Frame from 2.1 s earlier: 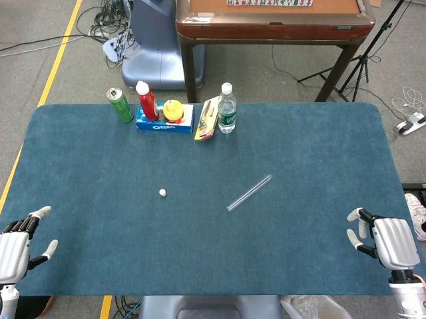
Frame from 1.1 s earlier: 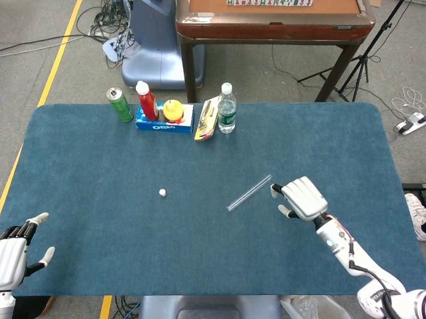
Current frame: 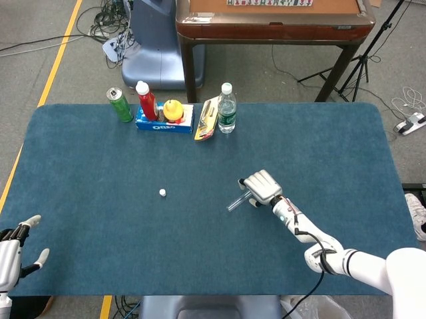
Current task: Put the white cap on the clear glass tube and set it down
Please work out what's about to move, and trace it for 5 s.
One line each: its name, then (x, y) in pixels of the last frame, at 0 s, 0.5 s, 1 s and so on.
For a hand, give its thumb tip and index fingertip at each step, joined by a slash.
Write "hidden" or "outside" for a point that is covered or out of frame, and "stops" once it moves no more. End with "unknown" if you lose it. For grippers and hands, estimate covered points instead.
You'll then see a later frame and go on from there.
clear glass tube: (250, 193) (250, 193) (250, 193) (250, 192) (254, 184) (269, 175) (288, 175) (290, 178) (292, 180) stops
left robot hand: (47, 250)/(40, 217) (47, 250)/(40, 217) (47, 250)/(39, 217) (46, 250)/(37, 217) (49, 244)/(42, 210) (75, 223)/(75, 191) (130, 201)/(140, 175) (150, 194)/(158, 175) (159, 195)/(164, 182) (162, 196)/(166, 186) (162, 196)/(165, 188)
right robot hand: (250, 200)/(242, 188) (249, 199)/(243, 190) (248, 198)/(244, 192) (247, 197)/(244, 191) (247, 191)/(245, 184) (260, 184)/(257, 175) (278, 184)/(276, 175) (280, 186)/(278, 178) (282, 188)/(280, 180) (285, 189)/(283, 181) (286, 189)/(284, 181)

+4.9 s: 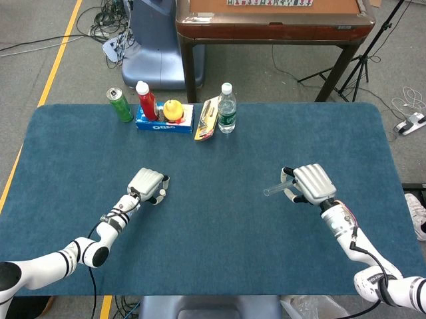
clear glass tube: (296, 181) (296, 181) (296, 181) (279, 182) (250, 182) (233, 182) (224, 184) (219, 183) stops
small white cap: (162, 193) (162, 193) (161, 189) (158, 180) (157, 169) (174, 172) (185, 174) (190, 176) stops
left robot hand: (162, 196)/(165, 187) (162, 196)/(164, 189) (162, 193)/(164, 186) (159, 184)/(160, 176) (156, 174)/(159, 164) (172, 177)/(175, 166) (183, 180)/(187, 169) (189, 181)/(192, 171) (190, 182)/(193, 171) (190, 183)/(193, 172) (187, 182)/(193, 166)
right robot hand: (286, 189)/(284, 181) (286, 189)/(284, 181) (285, 190)/(283, 181) (266, 189)/(264, 180) (236, 186)/(234, 177) (218, 185)/(217, 176) (209, 185)/(207, 176) (204, 184)/(203, 175) stops

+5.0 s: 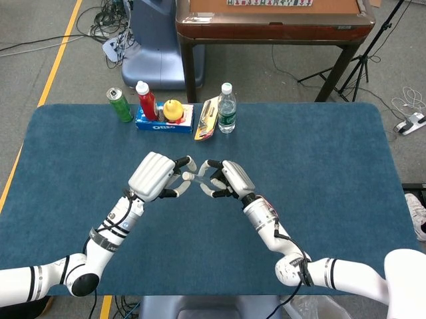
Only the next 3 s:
clear glass tube: (216, 183) (233, 184) (239, 191) (232, 196) (230, 203) stops
small white cap: (188, 176) (203, 182) (209, 195) (202, 200) (201, 210) stops
left robot hand: (188, 182)/(194, 169) (171, 180)/(179, 139) (156, 181)/(162, 141) (155, 183)/(161, 144) (155, 186)/(161, 146) (126, 185)/(127, 145) (82, 199)/(77, 162)
right robot hand: (202, 184)/(200, 175) (219, 188)/(216, 179) (229, 197)/(226, 189) (223, 201)/(220, 191) (221, 208)/(215, 186) (247, 191)/(242, 170) (308, 191)/(306, 176)

